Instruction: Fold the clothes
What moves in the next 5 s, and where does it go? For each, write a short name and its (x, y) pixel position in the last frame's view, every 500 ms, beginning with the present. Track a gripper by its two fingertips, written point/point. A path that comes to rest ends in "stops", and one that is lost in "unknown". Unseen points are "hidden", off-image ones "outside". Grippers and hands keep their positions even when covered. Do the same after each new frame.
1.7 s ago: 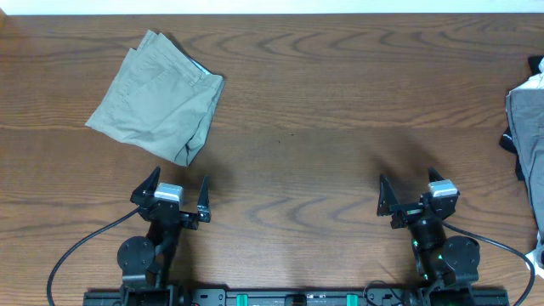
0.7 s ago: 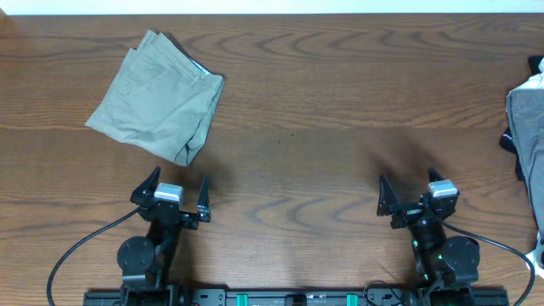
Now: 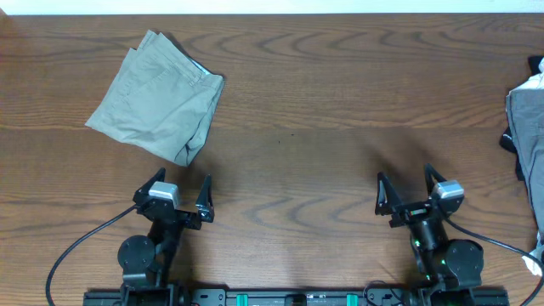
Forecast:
dark gray shorts: (532, 144) (532, 144) (532, 144) (532, 144) (532, 144) (528, 145) (505, 150) (482, 155) (423, 155) (377, 155) (371, 150)
robot's left gripper: (166, 169)/(208, 177) (156, 148)/(201, 151) (171, 130)/(211, 128) (174, 133)/(214, 130) (174, 131)/(214, 129) (176, 131)/(215, 128) (176, 132)/(215, 128) (177, 133)/(216, 129) (175, 135)/(215, 132) (169, 135)/(210, 132) (168, 134)/(210, 131)
robot's right gripper: (381, 173)/(423, 165) (381, 147)/(423, 141) (373, 114)/(415, 117) (471, 83)/(510, 104) (510, 96)/(542, 115) (509, 114)/(528, 123) (531, 110)/(531, 110) (493, 40)/(493, 40) (332, 50)/(335, 50) (308, 80)/(335, 71) (420, 100)/(420, 100)

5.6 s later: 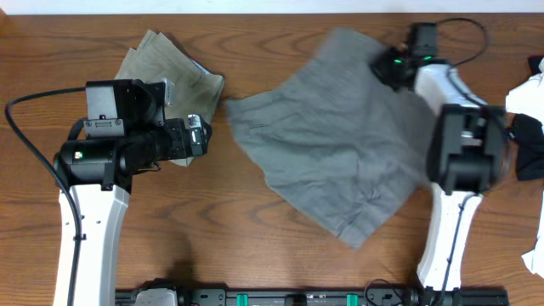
dark gray shorts: (353, 134) (308, 136) (308, 136) (308, 136) (307, 126) (307, 122) (307, 122) (307, 122) (330, 122) (355, 124) (355, 124)
robot's left gripper: (168, 132)/(210, 129) (168, 132)/(210, 130) (168, 130)/(209, 128) (168, 129)/(209, 126) (168, 127)/(209, 124) (168, 127)/(209, 124) (167, 125)/(209, 123) (167, 125)/(209, 123) (167, 125)/(209, 123) (171, 147)/(212, 143) (223, 202)/(258, 207)
robot's right gripper: (368, 67)/(368, 67) (292, 70)/(293, 71) (408, 61)/(418, 66) (399, 118)/(399, 118) (375, 69)/(375, 69) (379, 58)/(386, 67) (404, 126)/(420, 135) (393, 124)/(398, 126) (449, 129)/(449, 129) (452, 143)/(475, 158) (445, 153)/(463, 171)

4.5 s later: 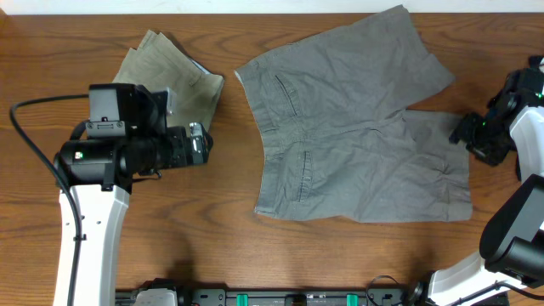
dark gray shorts: (355, 124) (355, 124) (355, 124) (355, 124) (355, 124) (356, 124) (352, 136) (354, 139) (352, 136) (345, 136) (344, 136)
robot's left gripper: (171, 147)/(212, 143) (223, 202)/(258, 207) (253, 219)/(274, 212) (268, 212)/(269, 212) (269, 212)/(269, 211) (269, 210)/(269, 210) (242, 209)/(243, 209) (237, 198)/(238, 199) (241, 170)/(242, 170) (207, 158)/(231, 154) (228, 177)/(255, 172)
robot's right gripper: (452, 143)/(475, 158) (445, 153)/(463, 171) (448, 151)/(468, 170) (427, 194)/(450, 213) (442, 204)/(460, 227) (447, 213)/(447, 213) (495, 175)/(495, 175) (497, 114)/(497, 114) (442, 73)/(442, 73) (423, 69)/(437, 85) (403, 108)/(410, 113)

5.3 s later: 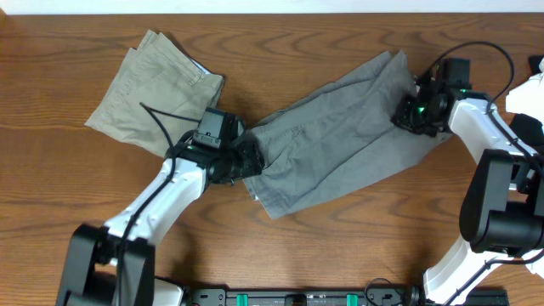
dark gray shorts: (344, 136) (337, 141) (336, 145) (339, 147) (341, 144) (335, 142) (334, 145) (336, 145) (344, 146) (338, 147) (322, 150)
robot's left gripper: (245, 166)/(264, 162) (234, 154)/(248, 151) (223, 178)/(254, 166) (243, 169)/(257, 164) (260, 160)/(260, 159) (241, 140)/(246, 139) (212, 164)/(240, 157) (233, 168)/(253, 160) (261, 169)/(263, 168) (242, 168)/(242, 167) (225, 157)/(225, 157)
robot's right gripper: (395, 119)/(397, 121) (397, 151)/(397, 151) (389, 150)/(397, 155) (385, 138)/(394, 142) (383, 152)/(387, 154) (366, 154)/(371, 157) (367, 153)/(373, 157) (367, 153)/(374, 157) (368, 153)/(374, 157) (367, 153)/(373, 157) (368, 154)/(377, 161)

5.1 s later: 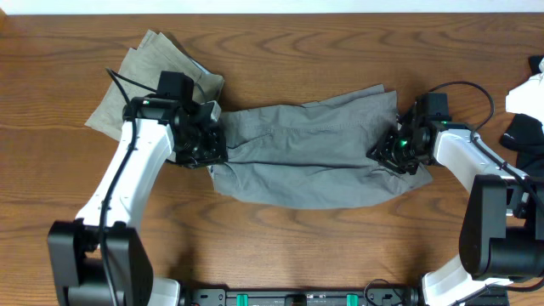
dark gray shorts: (318, 150) (317, 155) (326, 154) (345, 152) (347, 152) (348, 153) (338, 158) (313, 156) (329, 158) (334, 159) (334, 159)
robot's left gripper: (223, 158)/(227, 158) (213, 177)/(236, 172) (193, 179)/(225, 172) (224, 178)/(250, 166) (248, 175)/(266, 162) (260, 172)/(261, 171) (243, 171)/(244, 171) (250, 139)/(251, 140) (325, 144)/(326, 144) (350, 164)/(370, 170) (287, 133)/(312, 138)
robot's right gripper: (369, 154)/(379, 160) (355, 147)/(361, 148) (375, 148)/(377, 149) (384, 147)/(387, 149) (384, 147)/(387, 149) (384, 146)/(387, 149) (392, 156)/(397, 160) (416, 129)/(424, 133) (415, 130)/(423, 135) (405, 130)/(414, 135) (355, 138)/(373, 139)

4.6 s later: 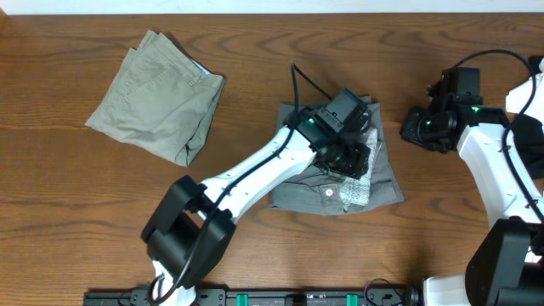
dark gray shorts: (334, 159) (334, 159) (338, 156) (358, 140) (361, 139) (361, 139) (361, 139) (363, 143) (321, 108) (232, 92) (192, 100)
robot's left gripper: (347, 163)/(367, 170) (274, 131)/(299, 134) (265, 128)/(290, 132) (263, 128)/(291, 133) (265, 128)/(298, 133) (291, 130)/(322, 134) (316, 122)/(343, 124) (333, 135)/(334, 136) (321, 105)/(322, 105) (189, 82)/(190, 82) (126, 117)/(154, 104)
robot's right gripper: (401, 129)/(410, 133) (354, 141)/(373, 142) (355, 139)/(355, 139) (395, 117)/(397, 117) (401, 144)/(405, 144) (375, 150)/(377, 151) (373, 159)/(373, 159) (374, 158)/(374, 158) (400, 137)/(405, 139) stops

